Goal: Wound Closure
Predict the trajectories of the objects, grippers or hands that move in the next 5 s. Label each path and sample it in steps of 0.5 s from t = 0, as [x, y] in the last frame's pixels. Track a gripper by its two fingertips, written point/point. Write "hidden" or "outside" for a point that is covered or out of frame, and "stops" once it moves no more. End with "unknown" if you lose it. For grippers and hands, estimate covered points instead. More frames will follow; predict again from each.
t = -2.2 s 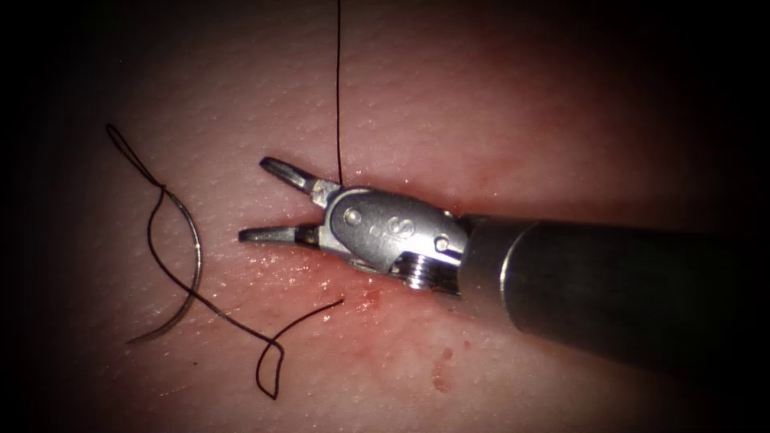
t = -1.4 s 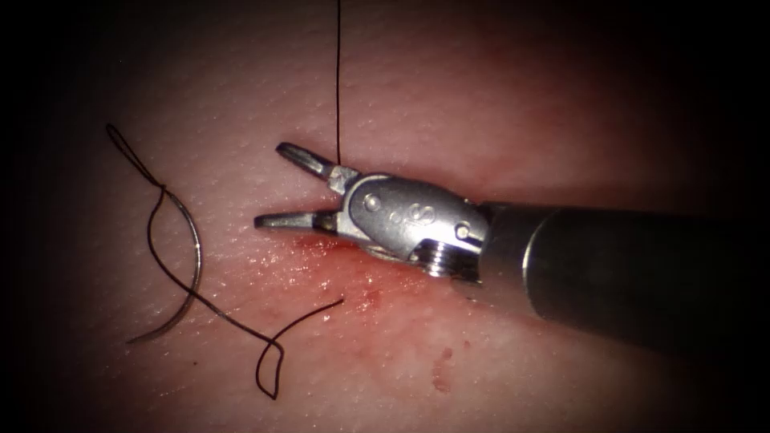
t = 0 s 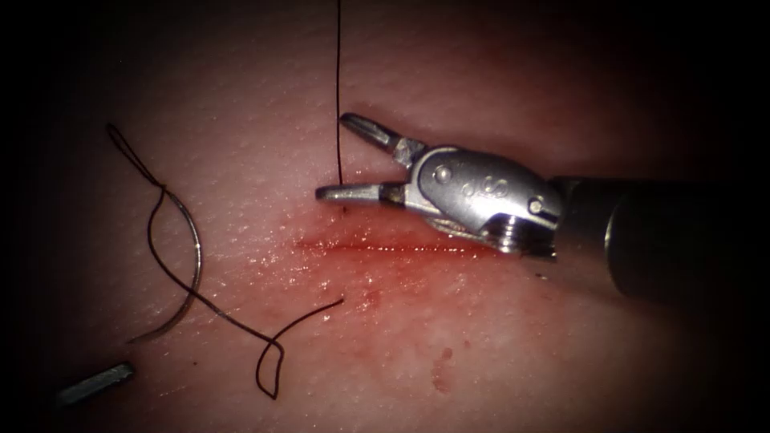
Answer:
curved suture needle: [192, 272] [192, 272] [192, 272] [192, 272] [192, 272] [182, 253] [172, 234] [132, 199] [72, 153] [46, 117] [71, 97]
black suture thread: [238, 250] [238, 250] [238, 250] [238, 250] [238, 250] [257, 244] [275, 238] [266, 243] [238, 255] [225, 259] [234, 252]
left gripper: [132, 368]/[147, 431] [159, 309]/[179, 385] [185, 250]/[211, 337] [195, 253]/[220, 333] [194, 257]/[218, 332] [179, 242]/[196, 292] [165, 227]/[174, 252] [127, 196]/[134, 213] [75, 155]/[83, 176] [54, 123]/[62, 146] [82, 107]/[88, 126]
right gripper: [342, 118]/[316, 194] [344, 121]/[318, 197] [346, 124]/[320, 201] [347, 131]/[321, 209] [348, 137]/[322, 215] [354, 219]/[333, 234] [360, 301]/[344, 252] [355, 328]/[345, 271] [343, 319]/[338, 289] [339, 318]/[338, 306] [349, 332]/[346, 321]

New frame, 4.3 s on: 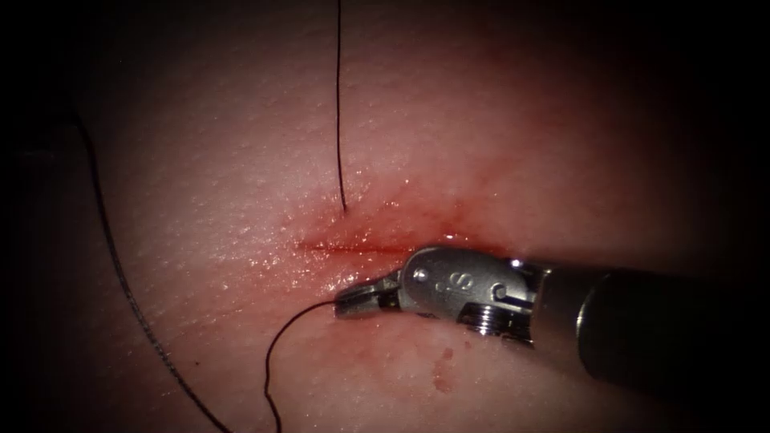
curved suture needle: [36, 125] [61, 105] [86, 85] [111, 65] [115, 65] [120, 65] [128, 66] [159, 81] [132, 79] [134, 70] [135, 63]
black suture thread: [221, 262] [230, 255] [239, 248] [248, 241] [248, 241] [248, 242] [250, 243] [257, 236] [249, 243] [251, 243] [256, 238]
left gripper: [43, 130]/[52, 154] [71, 114]/[78, 134] [98, 98]/[104, 114] [125, 82]/[130, 94] [130, 82]/[135, 94] [134, 82]/[139, 94] [142, 83]/[147, 95] [166, 94]/[171, 107] [140, 95]/[144, 107] [141, 84]/[145, 97] [144, 74]/[148, 86]
right gripper: [336, 313]/[334, 300] [345, 327]/[342, 315] [355, 341]/[351, 331] [365, 355]/[359, 346] [365, 356]/[359, 347] [366, 357]/[360, 348] [367, 357]/[361, 349] [367, 357]/[361, 349] [354, 361]/[346, 349] [340, 401]/[334, 389] [326, 431]/[321, 428]

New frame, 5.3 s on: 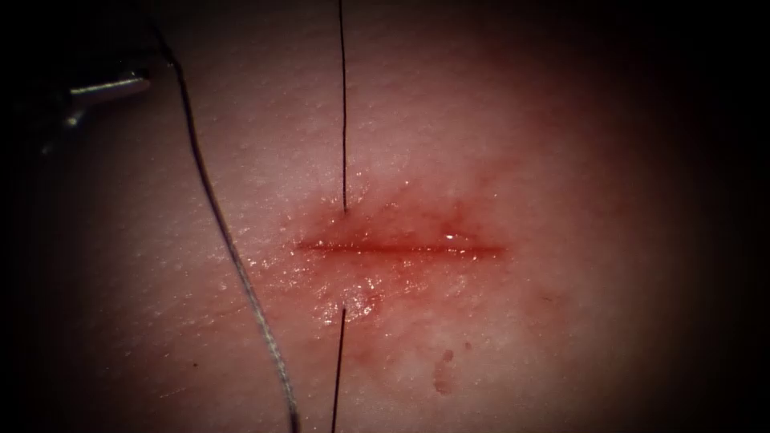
curved suture needle: [137, 59] [101, 91] [91, 118] [80, 146] [78, 160] [82, 166] [95, 164] [110, 160] [126, 156] stops
black suture thread: [267, 231] [265, 243] [246, 251] [227, 259] [217, 264] [213, 266] [213, 275] [215, 284] [216, 294] [212, 300] [208, 305]
left gripper: [147, 72]/[150, 84] [108, 95]/[111, 108] [96, 112]/[98, 128] [84, 128]/[85, 148] [81, 137]/[81, 159] [85, 141]/[85, 164] [97, 137]/[96, 162] [112, 132]/[110, 158] [127, 126]/[124, 154] stops
right gripper: outside outside outside [361, 395]/[337, 320] [345, 381]/[322, 309] [319, 359]/[298, 290] outside outside outside outside outside

